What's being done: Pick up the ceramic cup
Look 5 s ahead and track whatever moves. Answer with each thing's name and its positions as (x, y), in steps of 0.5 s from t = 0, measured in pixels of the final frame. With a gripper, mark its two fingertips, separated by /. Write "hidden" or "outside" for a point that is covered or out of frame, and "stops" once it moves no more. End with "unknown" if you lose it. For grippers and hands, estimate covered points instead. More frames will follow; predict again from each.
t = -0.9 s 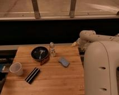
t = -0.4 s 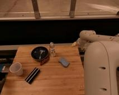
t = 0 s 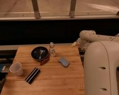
robot's right gripper: (72, 47)/(81, 49) (72, 47)/(81, 49) (72, 47)/(81, 49) (72, 47)/(81, 49) (63, 47)/(73, 47) (52, 52)/(62, 48) (46, 56)/(55, 51) (47, 57)/(56, 52) (43, 58)/(52, 52) (34, 58)/(43, 51) (25, 61)/(33, 52)

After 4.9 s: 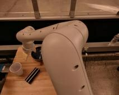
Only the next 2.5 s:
robot's right gripper: (27, 60)/(35, 52) (21, 62)/(28, 53) (21, 62)/(28, 53) (17, 64)/(24, 55) (16, 69)/(22, 61) (19, 69)/(22, 66)

